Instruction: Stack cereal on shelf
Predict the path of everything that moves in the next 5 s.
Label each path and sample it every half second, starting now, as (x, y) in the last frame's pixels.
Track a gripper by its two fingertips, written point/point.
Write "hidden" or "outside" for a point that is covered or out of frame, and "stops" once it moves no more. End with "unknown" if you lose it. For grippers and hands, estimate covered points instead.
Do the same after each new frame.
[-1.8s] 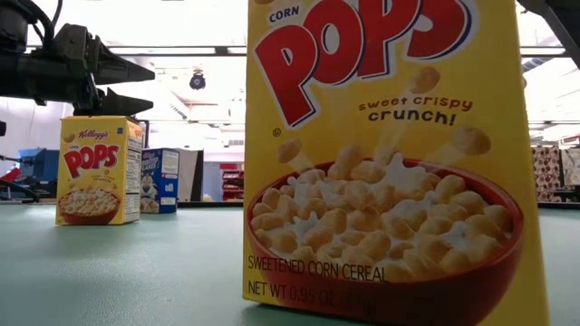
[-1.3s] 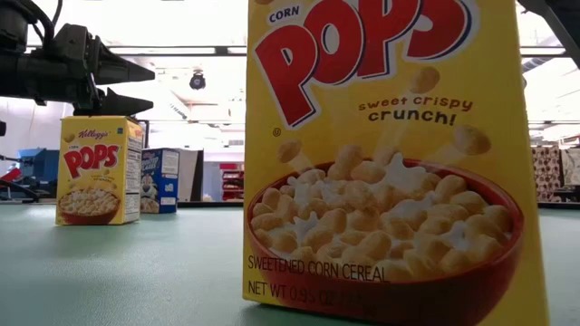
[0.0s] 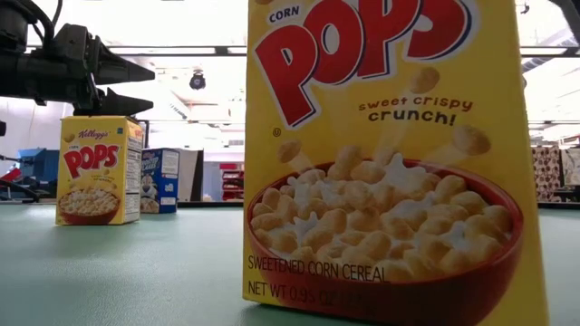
robot's right gripper: (383, 108)/(387, 116) (430, 104)/(436, 115) (494, 89)/(497, 106) (536, 72)/(542, 92) outside outside outside outside outside outside outside

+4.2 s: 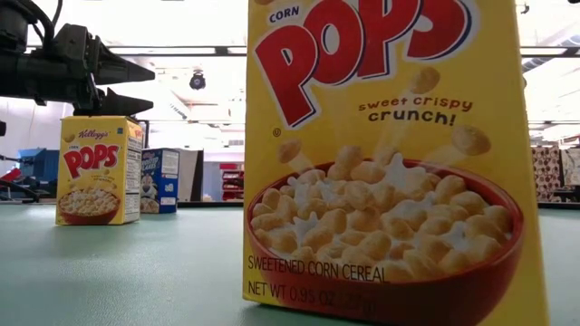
robot's right gripper: outside outside outside outside outside outside (439, 104)/(434, 106) (401, 128)/(398, 128) (396, 141)/(391, 141) (396, 144)/(390, 144) (391, 144)/(385, 143)

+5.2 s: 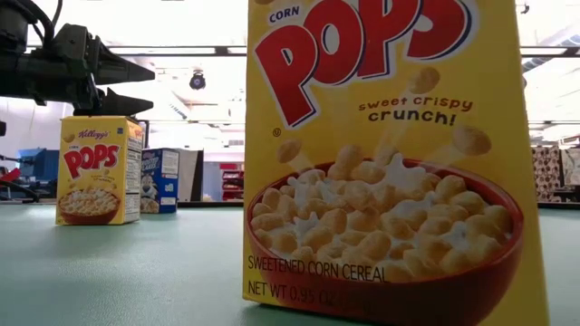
robot's right gripper: (391, 144)/(384, 143) (391, 143)/(382, 142) (388, 143)/(381, 140) (387, 153)/(379, 150) (382, 152)/(375, 149) (383, 152)/(376, 149) (388, 151)/(381, 148) (390, 148)/(384, 146) (389, 137)/(384, 136) (388, 124)/(384, 124) (385, 107)/(385, 108)

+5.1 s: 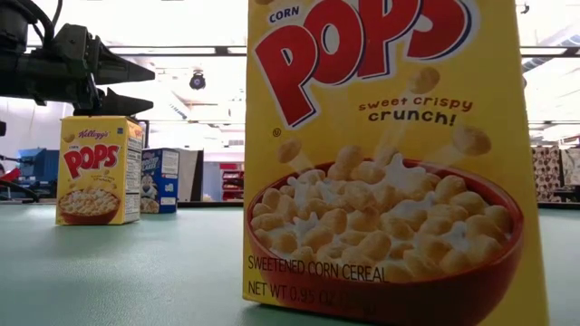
robot's right gripper: (382, 104)/(385, 105) (380, 100)/(390, 104) (372, 76)/(385, 79) (375, 75)/(391, 80) (383, 36)/(389, 49) (413, 46)/(410, 63) (435, 46)/(418, 66) (440, 35)/(418, 58) (438, 23)/(418, 51) (437, 22)/(418, 53) (437, 23)/(418, 56)

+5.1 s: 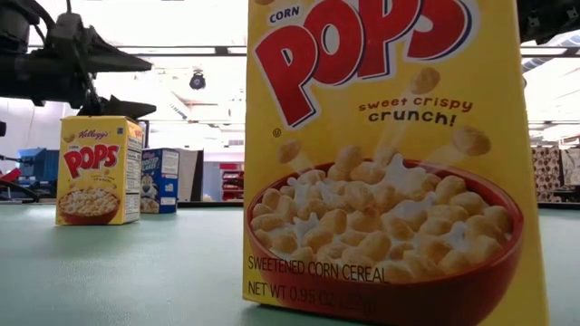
robot's left gripper: (155, 108)/(150, 70) (155, 71)/(123, 15) (170, 60)/outside (157, 112)/(126, 56) (112, 64)/outside (63, 89)/outside (21, 77)/outside outside outside outside outside

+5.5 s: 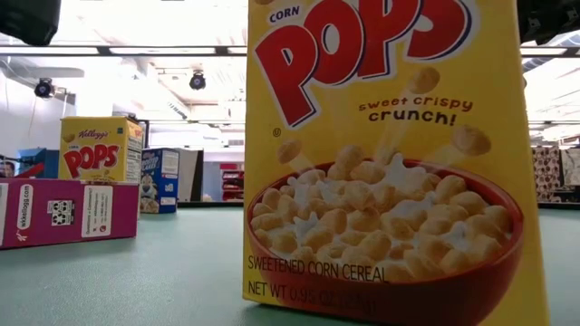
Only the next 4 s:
purple cereal box: (60, 213) (61, 207) (62, 207) (62, 212) (67, 210) (73, 203) (57, 184) hidden hidden
robot's left gripper: outside outside outside outside outside (6, 214)/(5, 201) outside outside outside

